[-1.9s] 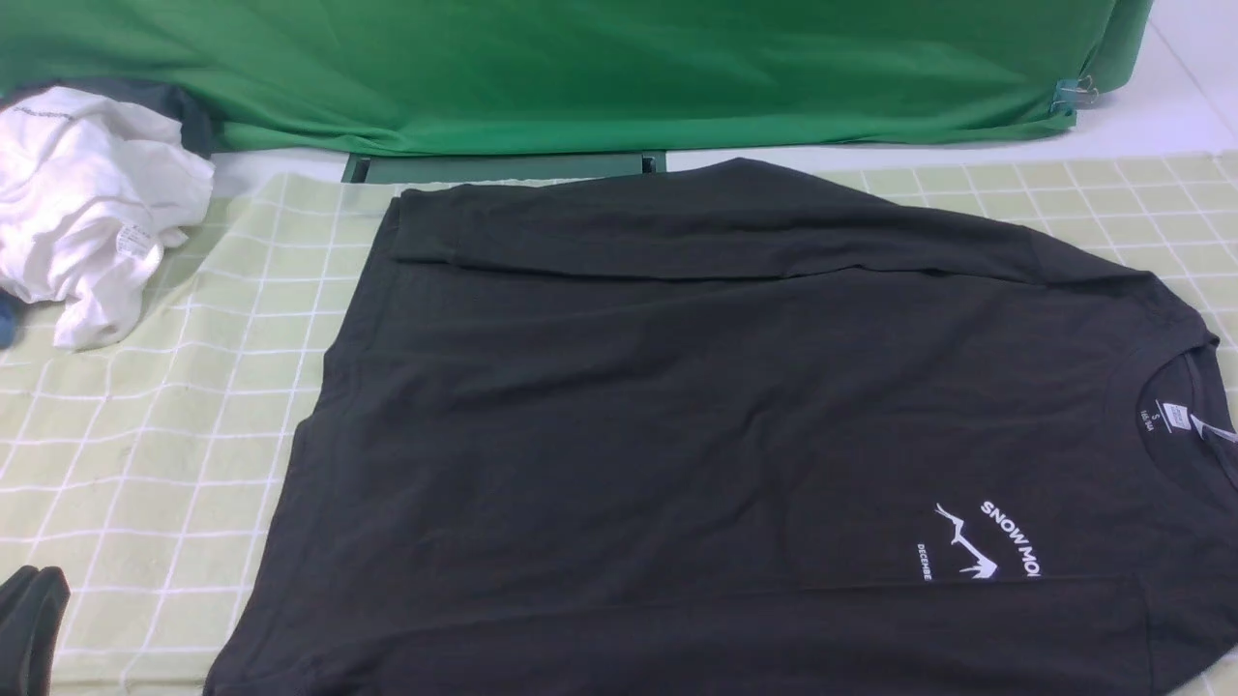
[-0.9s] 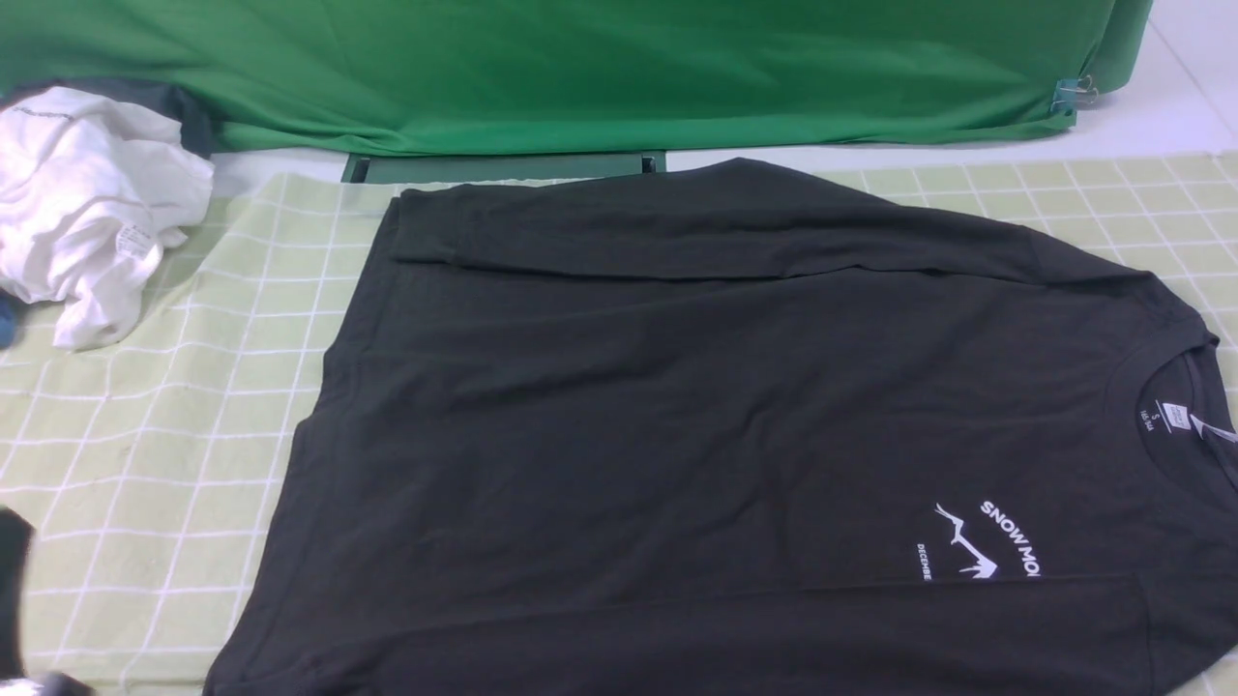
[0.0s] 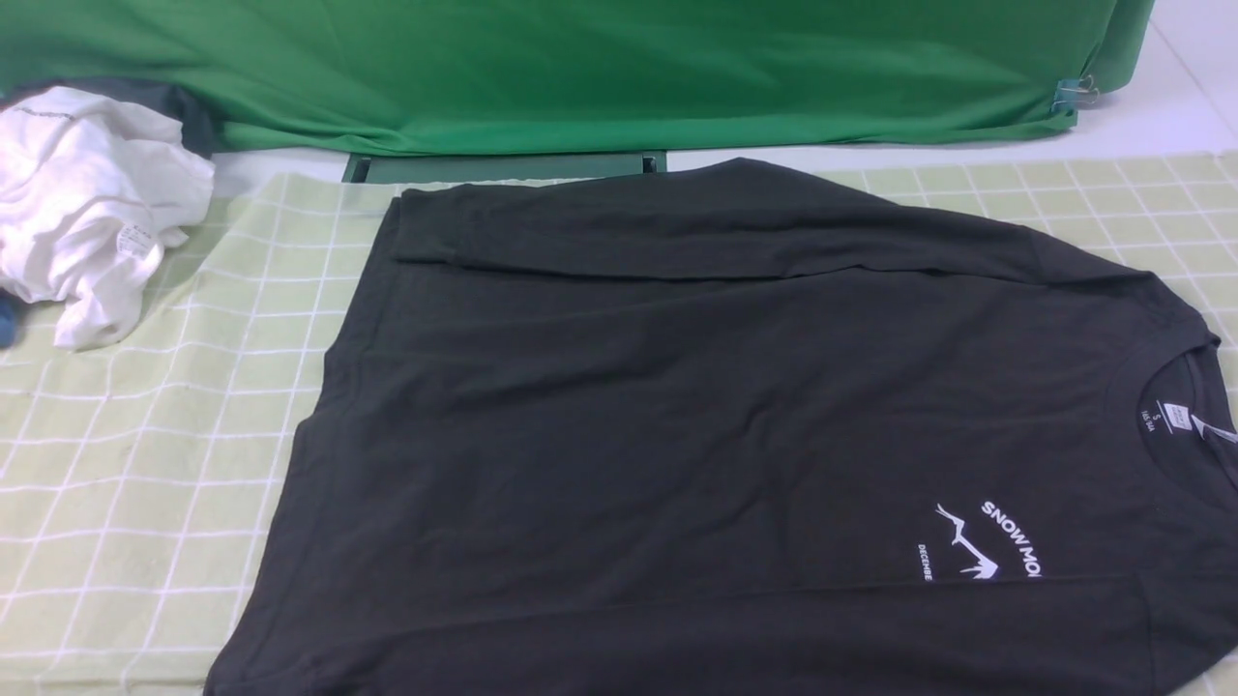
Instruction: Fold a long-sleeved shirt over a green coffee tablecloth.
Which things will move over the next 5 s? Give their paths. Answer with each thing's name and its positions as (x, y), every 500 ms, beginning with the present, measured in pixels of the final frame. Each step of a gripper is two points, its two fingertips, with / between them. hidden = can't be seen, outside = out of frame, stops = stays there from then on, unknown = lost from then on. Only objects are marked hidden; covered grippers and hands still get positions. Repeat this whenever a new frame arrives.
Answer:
robot's left gripper: outside (248, 619)/(249, 619) (305, 655)/(322, 662) (281, 645)/(363, 679) outside (316, 659)/(322, 661) (337, 256)/(342, 259) (376, 298)/(385, 305) (321, 255)/(379, 281) (366, 171)/(423, 168) (397, 238)/(448, 238)

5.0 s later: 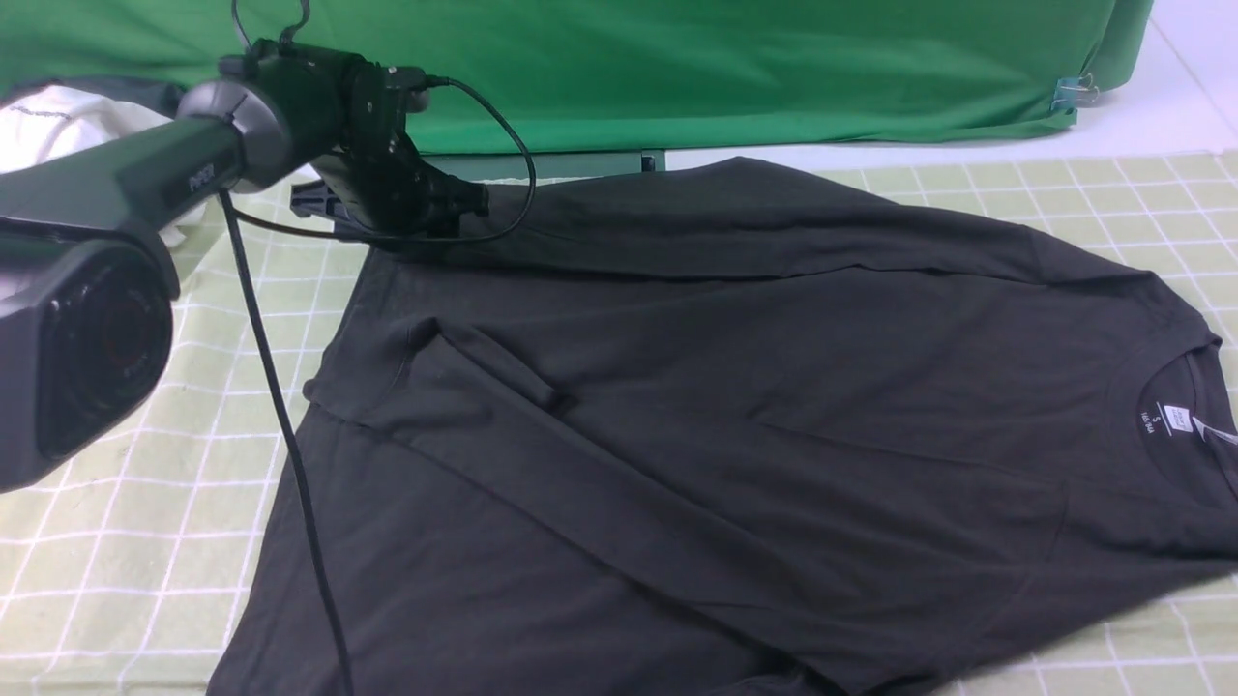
robot's left gripper: (397, 238)/(448, 238) (385, 239)/(436, 240) (420, 242)/(424, 241) (396, 197)/(403, 197) (389, 206)/(415, 208) (385, 236)/(433, 239) (388, 246)/(413, 248) (406, 206)/(409, 206) (383, 237)/(386, 237) (367, 485)/(371, 485) (242, 624)/(338, 624)

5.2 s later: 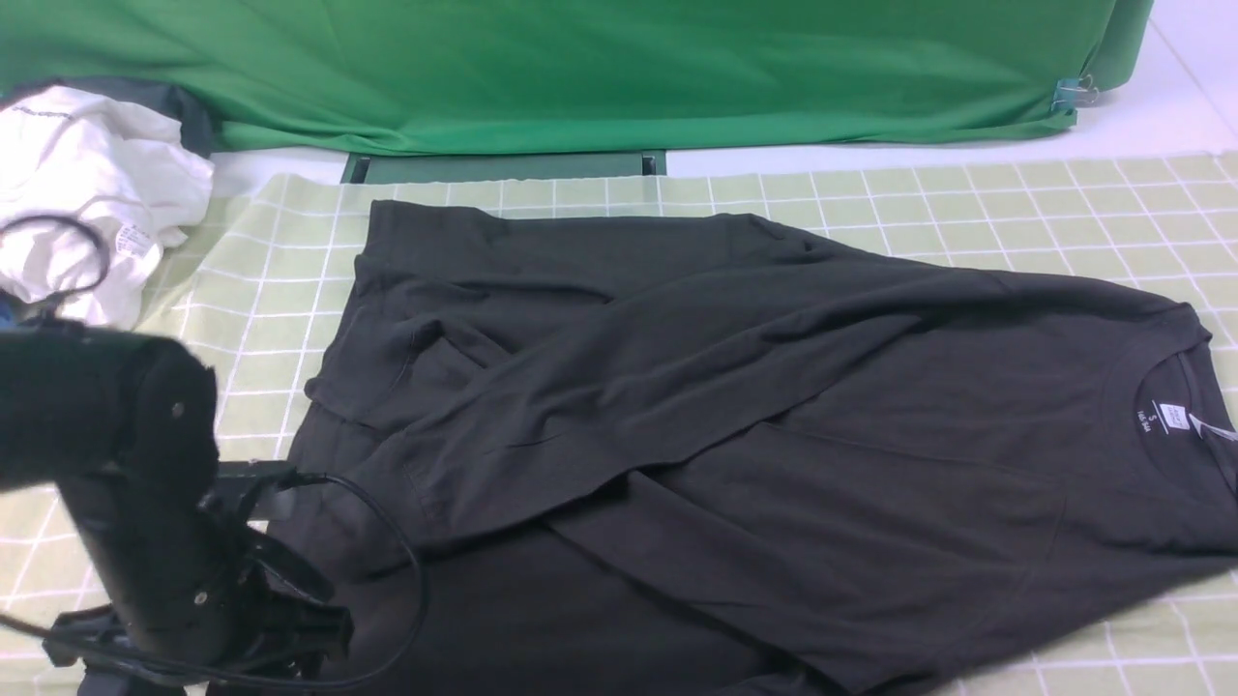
black long-sleeved shirt: (710, 470) (710, 470) (702, 477) (685, 499) (682, 504) (667, 532) (700, 468) (696, 441) (669, 395) (669, 382) (669, 379)
robot's left gripper: outside outside outside outside outside outside (148, 527)/(150, 526) (246, 333)/(248, 333) (250, 238)/(252, 237) (280, 250)/(282, 250) (257, 253)/(298, 238)
robot's right gripper: outside outside (1211, 528)/(1233, 517) outside/(1005, 653) outside/(937, 682) outside (976, 559)/(979, 556) (951, 382)/(954, 380) (830, 275)/(833, 273) (816, 264)/(818, 263) (796, 262)/(824, 244)

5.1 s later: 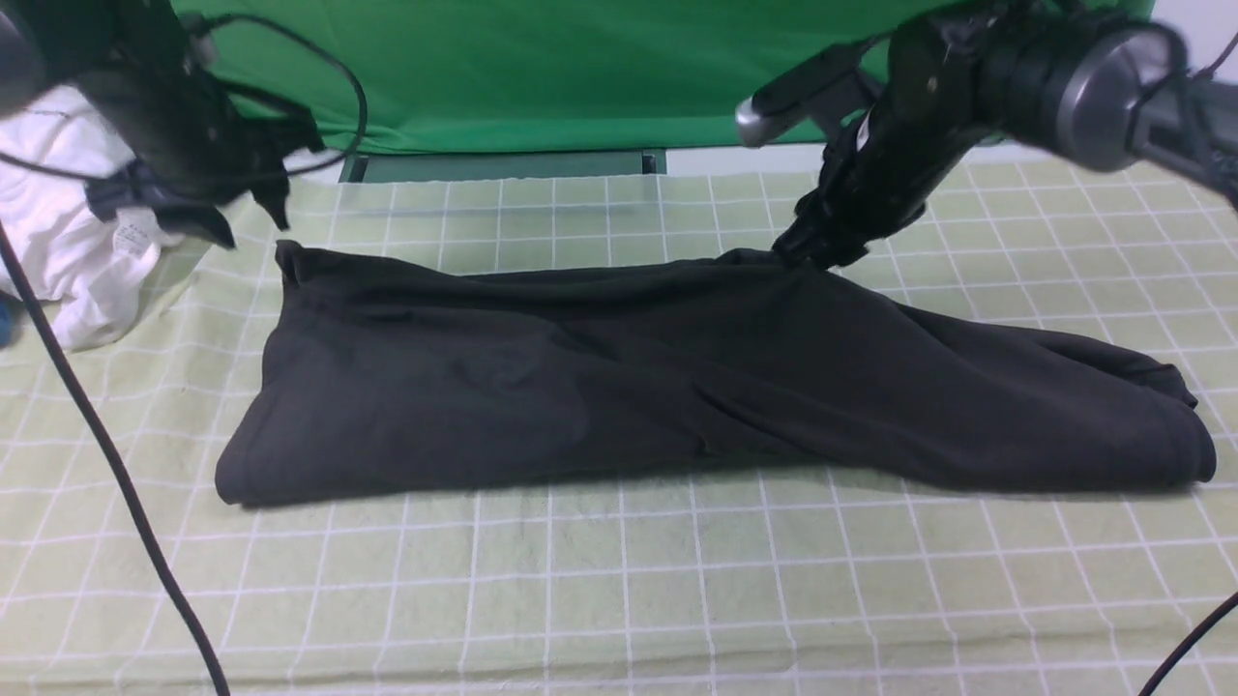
robot's left gripper: (232, 229)/(280, 215) (374, 230)/(374, 230) (399, 438)/(400, 438) (373, 456)/(374, 456) (374, 456)/(376, 456) (371, 461)/(373, 462) (340, 323)/(342, 323) (472, 278)/(473, 278) (441, 253)/(442, 252) (326, 157)/(328, 157) (270, 364)/(272, 364)
robot's right gripper: (815, 256)/(844, 237) (1023, 191)/(1024, 191) (1131, 368)/(1158, 362) (1091, 403)/(1119, 399) (1139, 338)/(1143, 338) (1140, 327)/(1181, 317) outside (1236, 180)/(1236, 180) outside (1228, 313)/outside (1138, 408)/(1223, 411)

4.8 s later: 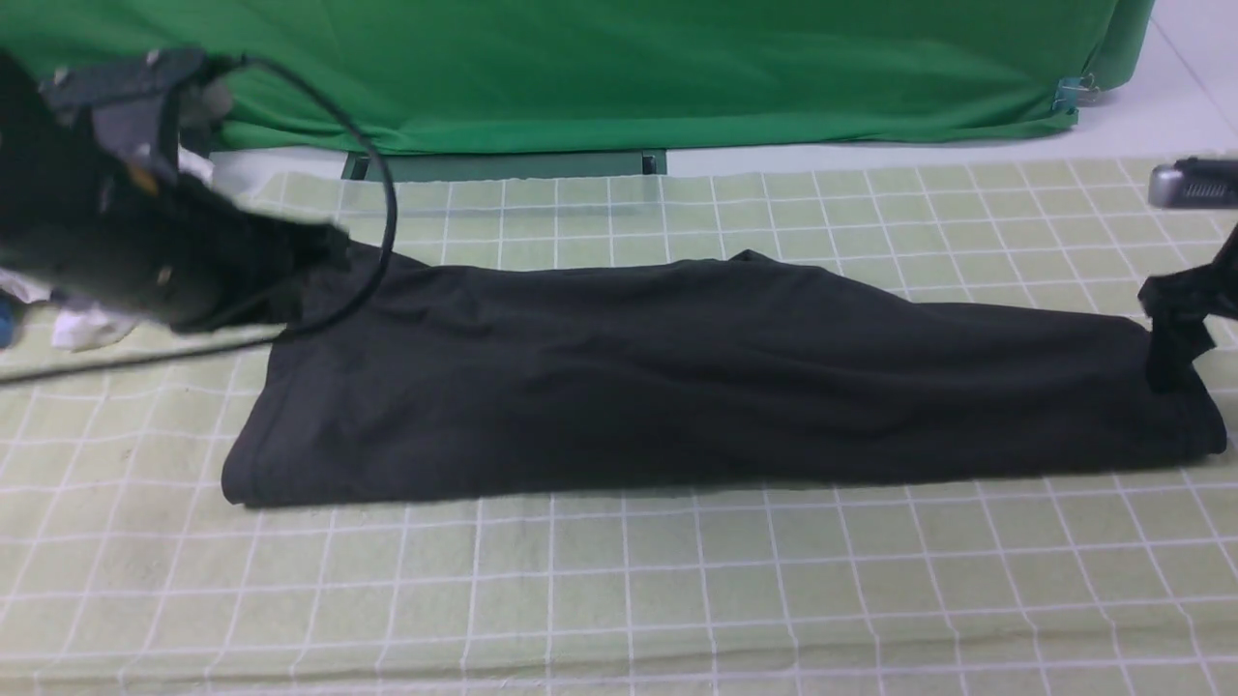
black long-sleeved shirt: (671, 379) (671, 379) (757, 377) (721, 375) (644, 371) (597, 372) stops
robot's left gripper: (287, 302)/(289, 302) (261, 352)/(263, 351) (247, 356)/(248, 355) (229, 348)/(231, 348) (212, 328)/(215, 327) (164, 355)/(167, 354) (164, 361)/(167, 361) (160, 406)/(163, 405) (77, 420)/(80, 419) (90, 505)/(92, 505) (81, 394)/(84, 394)
robot's right gripper: (1156, 379)/outside (1136, 410)/(1173, 409) outside (1047, 259)/(1056, 260) (643, 256)/(651, 255) (423, 344)/(433, 343) (335, 360)/(410, 354) (558, 163)/(561, 162) (921, 42)/(922, 42) outside outside

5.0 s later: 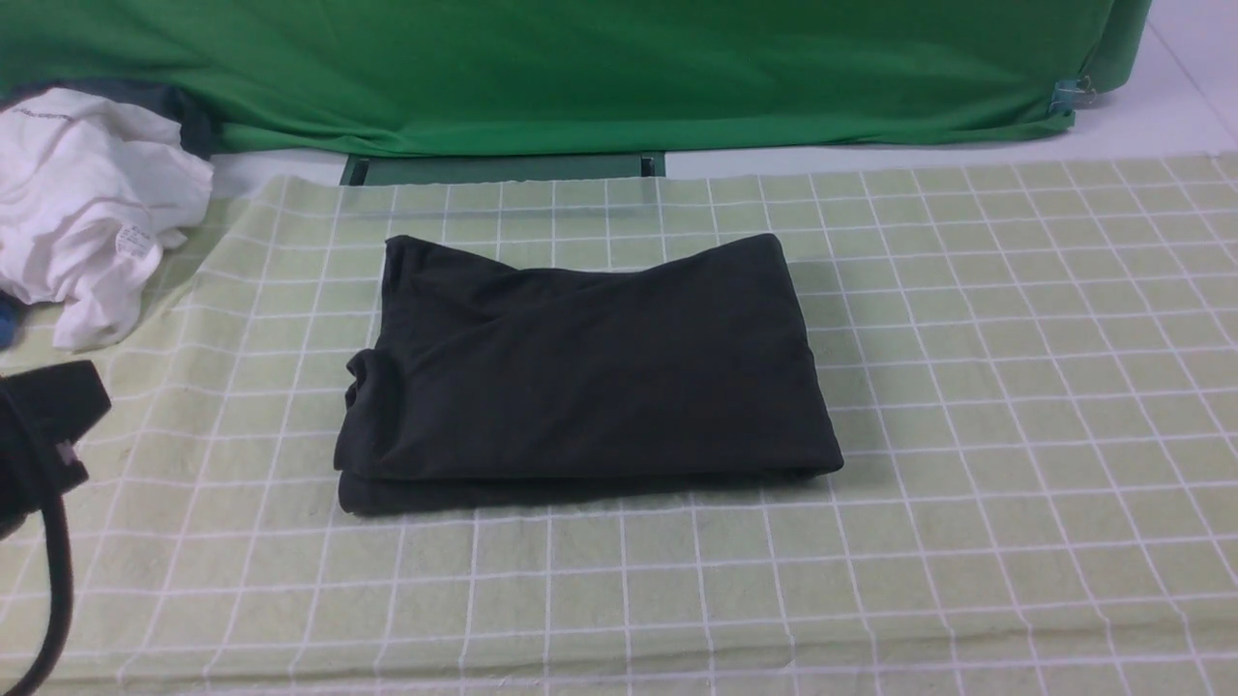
robot's left gripper: (81, 394)/(84, 394) (64, 331)/(66, 330) (53, 324)/(55, 324) outside (29, 579)/(31, 579) stops

